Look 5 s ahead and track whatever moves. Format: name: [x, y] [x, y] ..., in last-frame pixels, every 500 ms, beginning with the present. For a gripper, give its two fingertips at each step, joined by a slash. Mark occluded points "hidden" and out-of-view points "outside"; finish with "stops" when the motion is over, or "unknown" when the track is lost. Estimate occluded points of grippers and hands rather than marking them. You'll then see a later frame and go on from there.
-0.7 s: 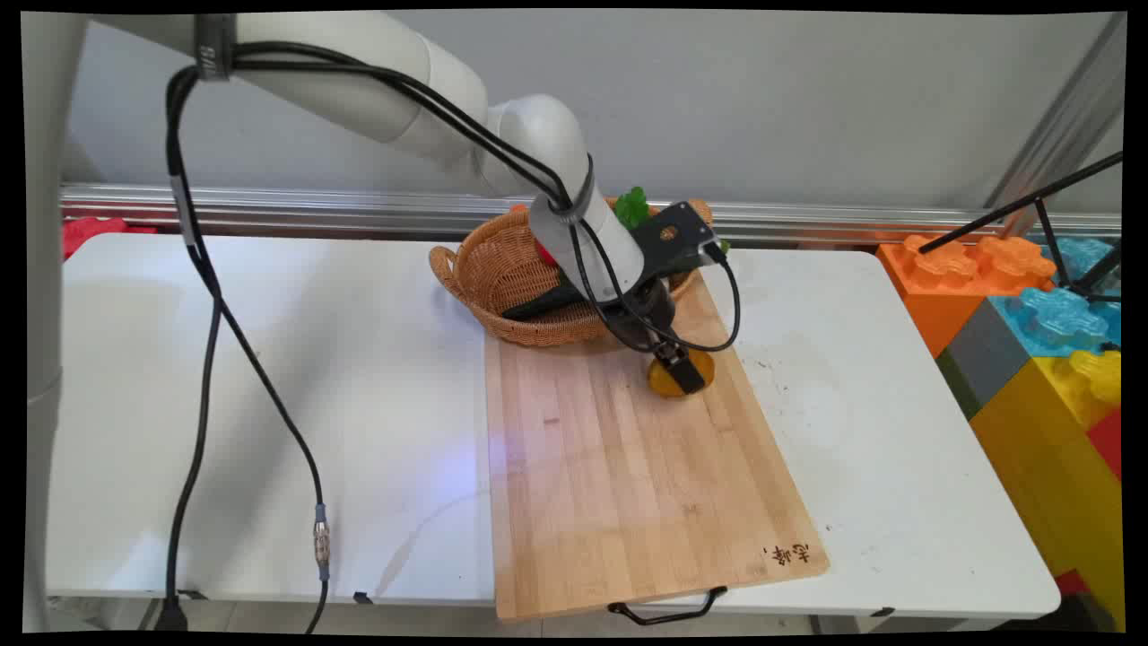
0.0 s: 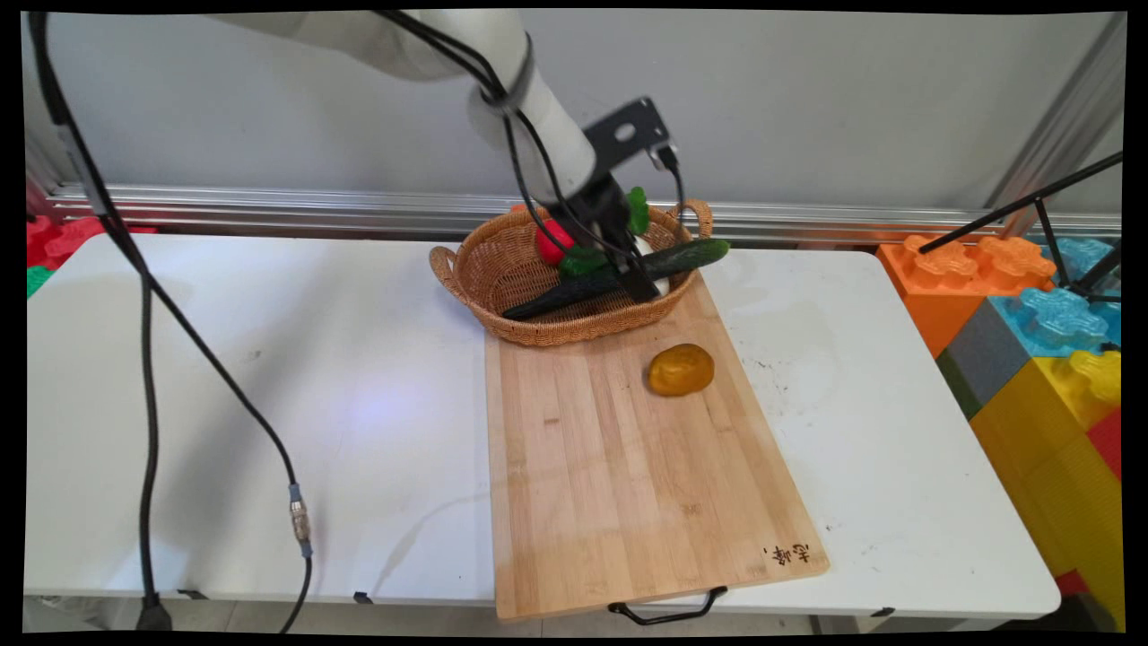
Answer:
long green cucumber: [619, 276] [619, 276] [619, 276] [619, 276] [619, 276] [650, 259] [681, 241] [705, 260] [714, 350] [697, 436] [679, 486]
black robot gripper: [648, 298]/[631, 267] [622, 287]/[609, 258] [609, 282]/[597, 255] [616, 286]/[602, 261] [621, 291]/[610, 267] [650, 273]/[640, 250] [680, 254]/[670, 232] [702, 273]/[693, 251] [704, 366]/[697, 341] [685, 453]/[680, 428] [669, 507]/[665, 476]

